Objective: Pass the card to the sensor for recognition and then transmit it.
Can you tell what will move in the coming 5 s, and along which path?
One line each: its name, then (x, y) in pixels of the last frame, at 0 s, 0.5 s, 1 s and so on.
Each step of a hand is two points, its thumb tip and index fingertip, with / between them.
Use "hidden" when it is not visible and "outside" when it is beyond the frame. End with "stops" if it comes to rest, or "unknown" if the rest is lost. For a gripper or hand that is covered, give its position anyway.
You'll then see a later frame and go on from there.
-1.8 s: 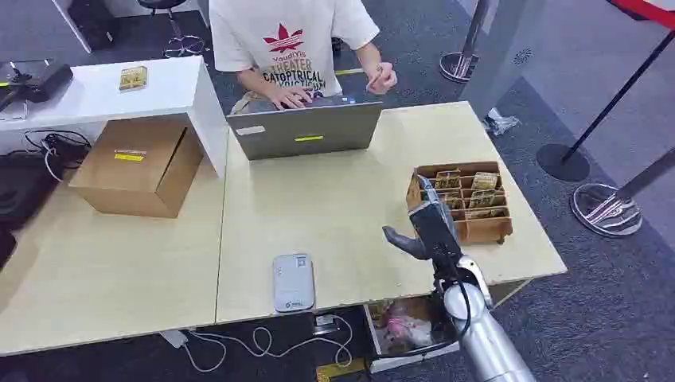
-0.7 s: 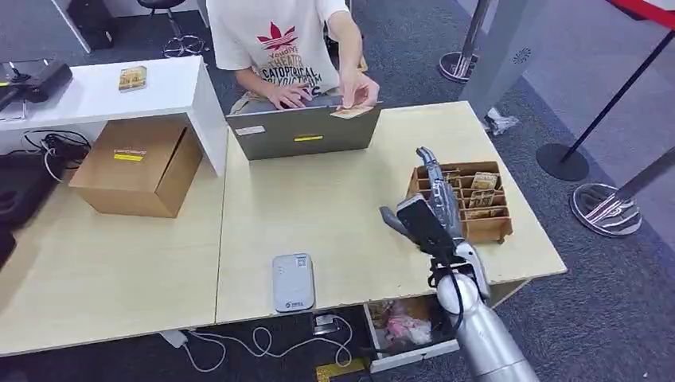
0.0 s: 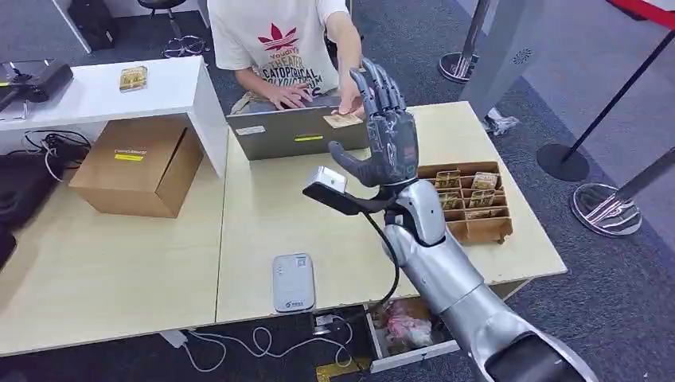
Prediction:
tan printed card: (343, 119) (337, 125) (342, 133) (355, 132) (362, 130) (363, 130) (337, 170) (292, 236) (280, 265) (264, 290) (265, 296)
robot hand: (332, 145)/(352, 72) (333, 147)/(346, 80) (342, 150)/(349, 85) (356, 141)/(358, 105) (363, 133)/(363, 119) (363, 133)/(367, 118) (339, 173)/(339, 154) (298, 240)/(291, 215) (287, 267)/(277, 243) (274, 291)/(261, 269) (274, 296)/(262, 275)
human hand on the left: (306, 90)/(312, 100) (306, 90)/(312, 100) (305, 91)/(311, 100) (305, 91)/(311, 100) (299, 81)/(306, 90) (286, 56)/(295, 64) (279, 30)/(287, 36) (276, 3)/(282, 7) stops
human hand on the right: (343, 112)/(356, 114) (337, 115)/(351, 119) (341, 121)/(354, 125) (350, 124)/(362, 127) (361, 122)/(373, 126) (380, 117)/(391, 124) (390, 119)/(399, 126) (393, 125)/(399, 131) stops

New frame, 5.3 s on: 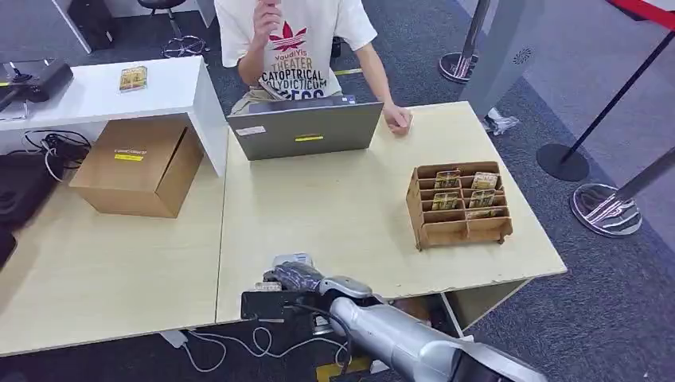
tan printed card: (268, 297) (279, 288) (289, 283) (285, 284) (253, 280) (238, 215) (286, 150) (335, 84) (363, 59) (378, 61) (371, 54)
white card reader: (293, 282) (297, 279) (302, 276) (303, 275) stops
robot hand: (276, 297)/(266, 275) (286, 287)/(277, 266) (295, 280)/(285, 258) (290, 280)/(280, 257) (261, 275)/(249, 253) (247, 212)/(236, 189) (293, 153)/(290, 130) (338, 94)/(343, 71) (359, 81)/(373, 48) (362, 98)/(387, 49) (364, 106)/(388, 43)
human hand on the left: (274, 4)/(281, 10) (286, 37)/(292, 44) (297, 80)/(303, 89) (299, 91)/(304, 101) stops
human hand on the right: (393, 125)/(399, 131) (392, 125)/(398, 132) (391, 126)/(398, 133) (390, 128)/(398, 134) (390, 128)/(398, 134) (385, 122)/(394, 130) (359, 95)/(373, 112) (332, 68)/(353, 93) (332, 65)/(350, 92) (349, 79)/(359, 102) (366, 57)/(375, 72)

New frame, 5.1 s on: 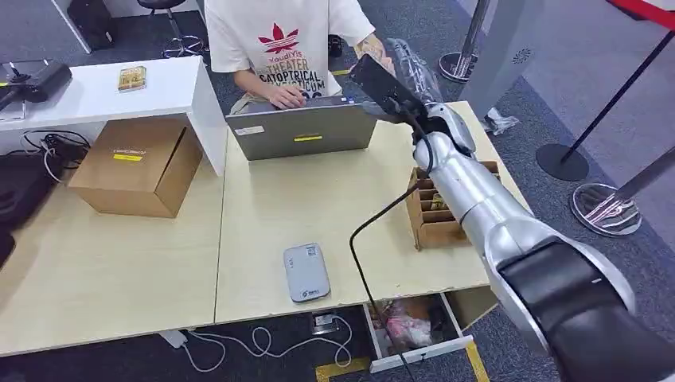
tan printed card: (368, 52) (399, 113) (401, 115) (396, 121) (386, 128) stops
robot hand: (365, 107)/(388, 41) (374, 112)/(396, 50) (396, 148)/(414, 86) (414, 172)/(430, 104) (425, 178)/(440, 110) (434, 195)/(445, 139) (439, 202)/(447, 150) (438, 201)/(440, 155) (439, 202)/(437, 169) (441, 205)/(439, 188) (441, 203)/(438, 186)
human hand on the right: (369, 51)/(379, 63) (393, 110)/(401, 121) (398, 111)/(407, 115) (391, 117)/(402, 123) (380, 125)/(395, 137) (382, 127)/(396, 134) (383, 128)/(391, 133) stops

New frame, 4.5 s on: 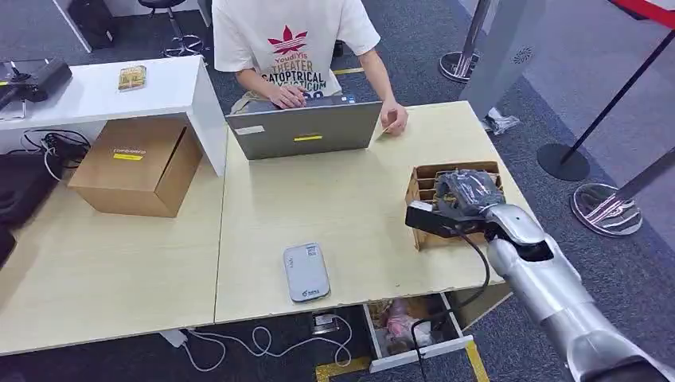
yellow printed card: (446, 202) (446, 202) (446, 202) (446, 202) (446, 202) (447, 200) (450, 196) (452, 192) (432, 160) (411, 127) (390, 95)
robot hand: (441, 205)/(439, 188) (441, 203)/(438, 186) (441, 202)/(437, 184) (442, 202)/(438, 183) (445, 203)/(443, 187) (448, 204)/(448, 190) (450, 200)/(451, 185) (452, 195)/(455, 180) (433, 163)/(434, 146) (413, 130)/(414, 112) (393, 98)/(393, 77)
human hand on the right: (386, 123)/(388, 131) (386, 123)/(388, 131) (386, 123)/(388, 131) (386, 123)/(388, 131) (386, 123)/(388, 131) (386, 123)/(388, 131) (386, 123)/(387, 131) (386, 122)/(387, 131) (385, 108)/(391, 114) (384, 94)/(394, 97) (383, 79)/(398, 80)

